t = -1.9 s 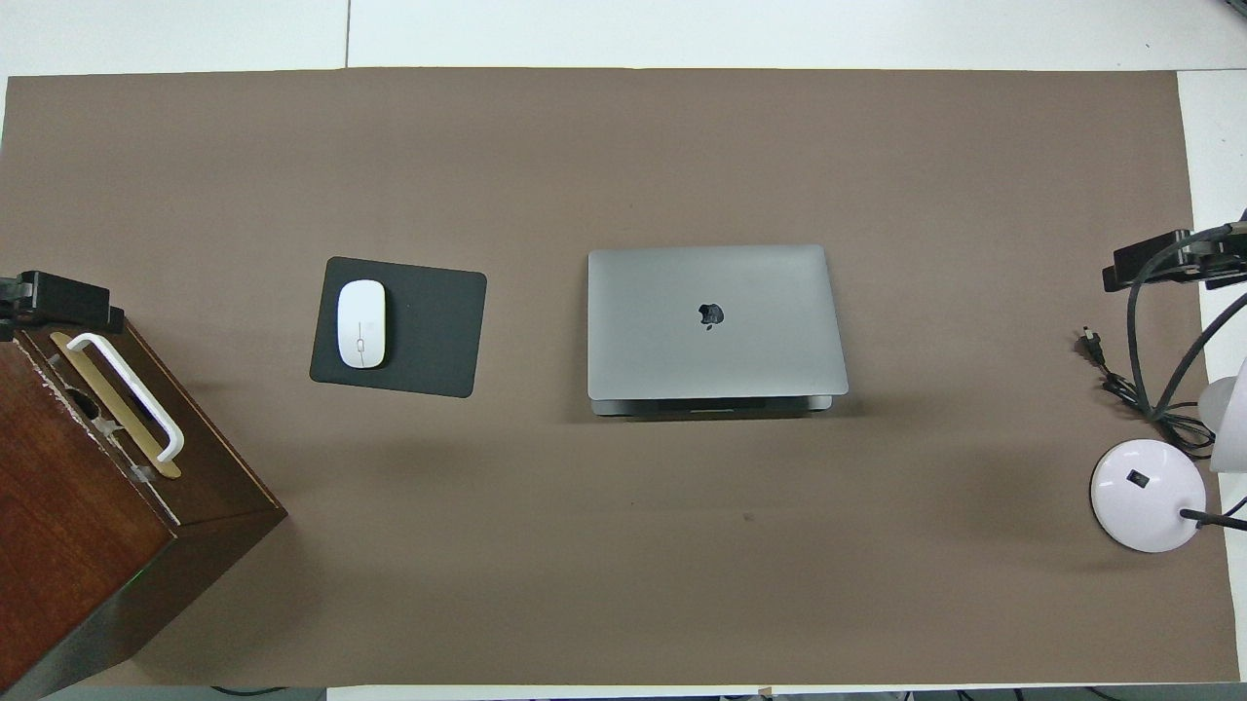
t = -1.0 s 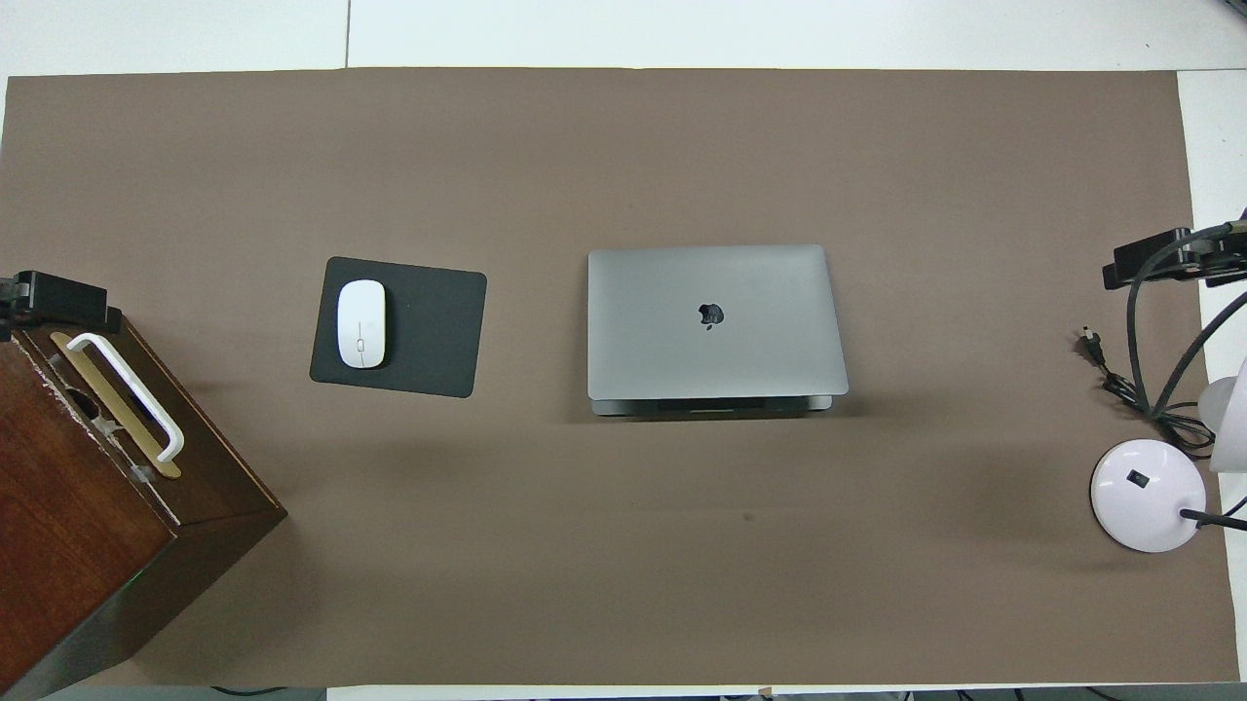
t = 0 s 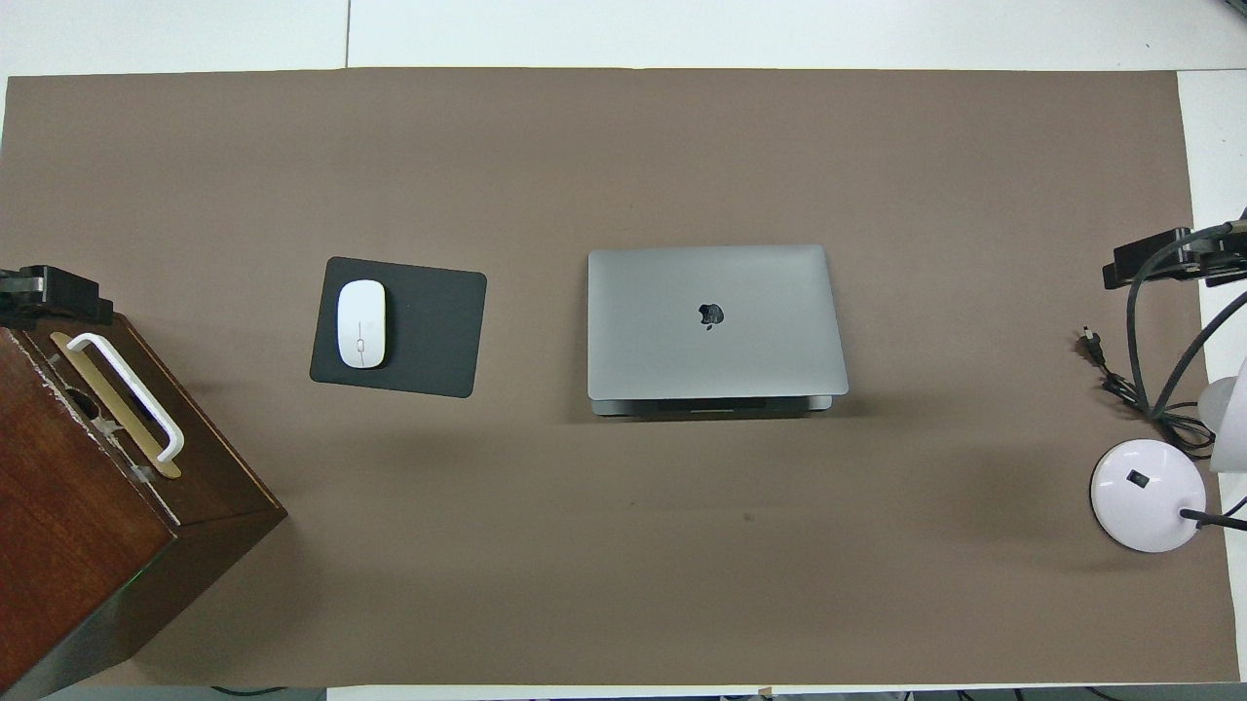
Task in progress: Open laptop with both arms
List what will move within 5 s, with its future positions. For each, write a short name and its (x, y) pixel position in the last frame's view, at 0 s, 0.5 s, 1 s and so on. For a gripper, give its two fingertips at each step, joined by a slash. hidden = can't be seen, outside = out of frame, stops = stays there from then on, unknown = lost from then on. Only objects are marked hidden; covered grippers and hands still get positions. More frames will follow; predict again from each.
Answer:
robot's left gripper: (101, 312)/(29, 317) (69, 315)/(68, 316) (86, 313)/(85, 314) (170, 308)/(169, 308) (259, 326)/(259, 326) (341, 349)/(340, 349) (400, 368)/(400, 368) (455, 393)/(455, 393) (499, 406)/(498, 406) (537, 405)/(537, 405) (552, 403)/(551, 403)
robot's right gripper: (1209, 274)/(1113, 277) (1210, 268)/(1114, 271) (1211, 264)/(1115, 266) (1207, 240)/(1112, 242) (1142, 187)/(1058, 187) (1004, 164)/(933, 158) (918, 191)/(858, 171) (897, 273)/(836, 257) (922, 315)/(867, 291) (856, 335)/(813, 300) (817, 366)/(761, 346)

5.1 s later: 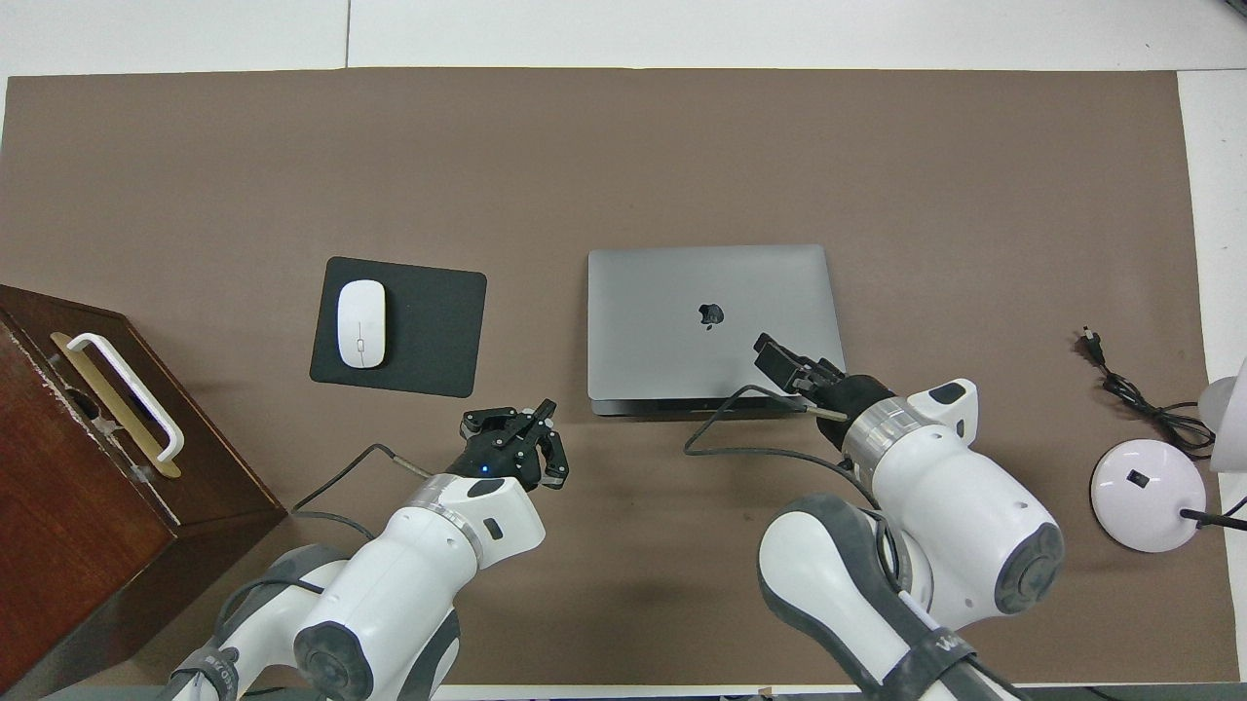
robot's left gripper: (553, 403)/(552, 402) (562, 406)/(561, 406) (589, 389)/(589, 388) (595, 383)/(595, 383) stops
robot's right gripper: (819, 368)/(762, 351) (837, 379)/(773, 372) (850, 394)/(785, 391) (841, 421)/(776, 416) (788, 457)/(728, 445) (781, 447)/(725, 427) (773, 438)/(718, 416) (765, 424)/(712, 400) (760, 409)/(707, 383) (758, 390)/(706, 362) (748, 360)/(697, 331)

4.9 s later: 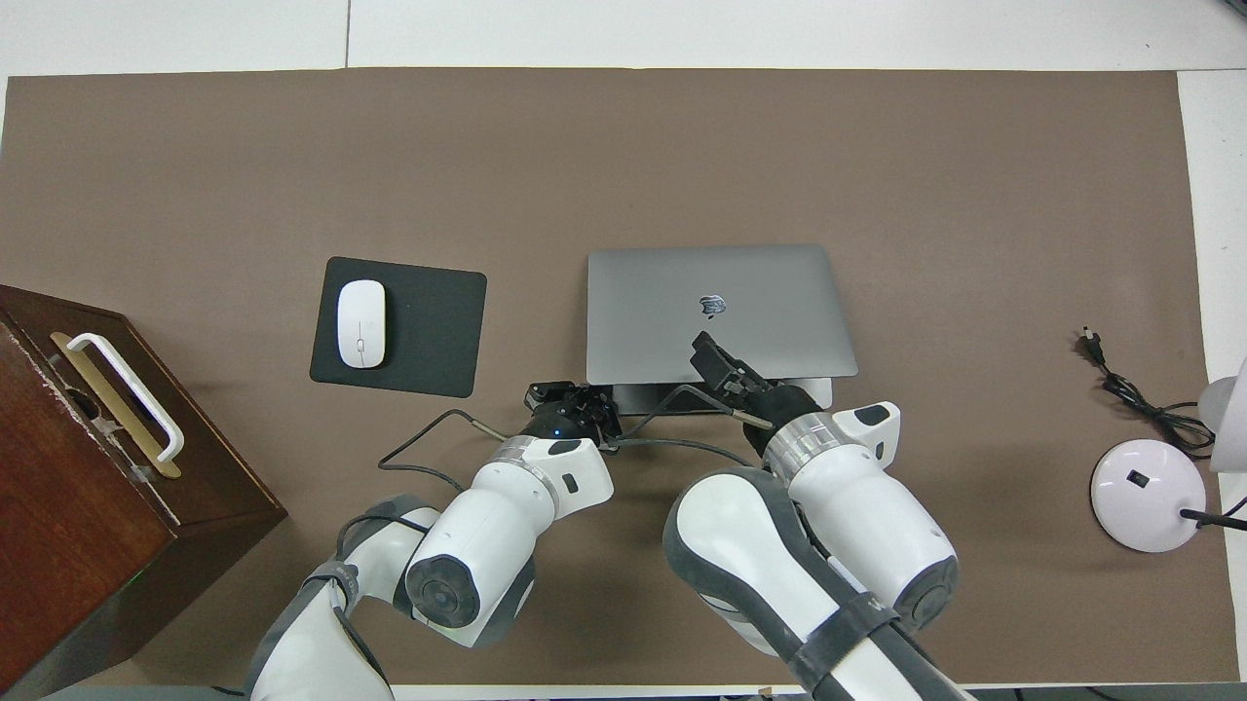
silver laptop: (715, 329) (716, 329) (717, 328) (717, 327) (717, 327) (715, 324) (715, 320) (715, 303) stops
robot's right gripper: (749, 364)/(699, 335) (743, 342)/(693, 312) (747, 304)/(696, 278) (753, 293)/(703, 268) (730, 278)/(677, 257) (725, 247)/(664, 225) (745, 230)/(681, 210) (785, 207)/(717, 192) (805, 202)/(735, 190) (845, 197)/(771, 190) (913, 218)/(838, 220)

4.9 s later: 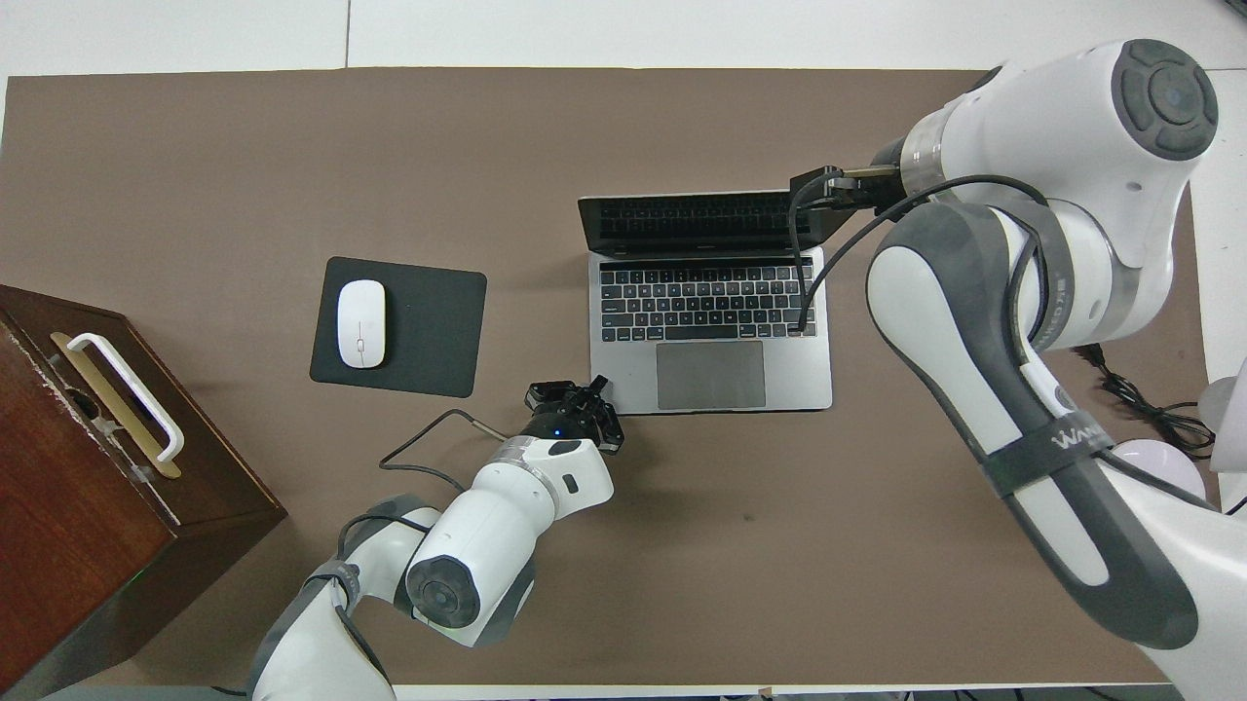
robot's left gripper: (603, 380)/(603, 379) (603, 380)/(602, 379) (604, 377)/(604, 377) (608, 362)/(607, 362) (599, 351)/(598, 351) (535, 328)/(535, 328) (409, 314)/(408, 314) (309, 322)/(262, 317) (186, 307)/(96, 313) (123, 292)/(29, 304) (106, 269)/(8, 280)
robot's right gripper: (884, 209)/(808, 207) (1007, 241)/(926, 249) (1194, 277)/(1107, 289) (1177, 305)/(1091, 314) (1160, 306)/(1072, 313) (1158, 306)/(1071, 313) (1159, 306)/(1071, 313) (1166, 301)/(1077, 309) (1171, 299)/(1081, 306) (1182, 297)/(1090, 305) (1182, 297)/(1091, 305)

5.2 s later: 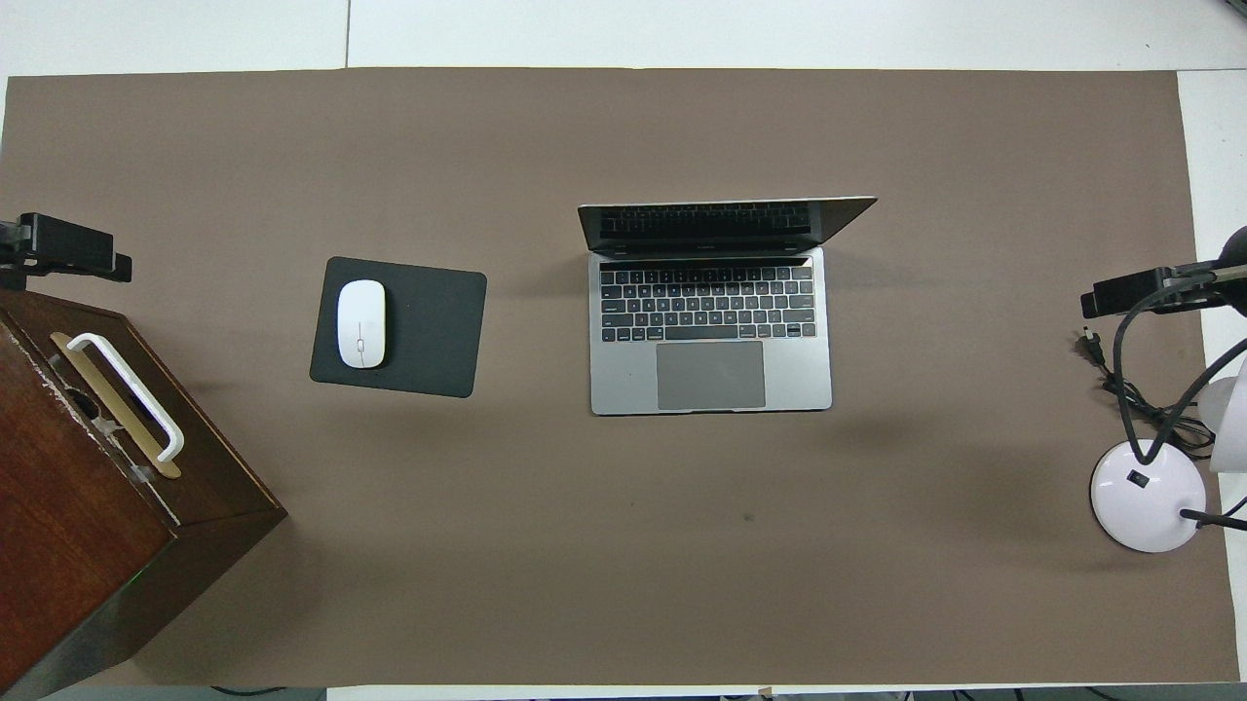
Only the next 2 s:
robot's left gripper: (119, 269)/(20, 277) (129, 297)/(30, 305) (126, 305)/(24, 312) (120, 297)/(15, 302) (122, 295)/(18, 299)
robot's right gripper: (1182, 297)/(1091, 305) (1183, 300)/(1091, 308) (1184, 305)/(1091, 315) (1202, 306)/(1105, 317) (1220, 310)/(1119, 323)

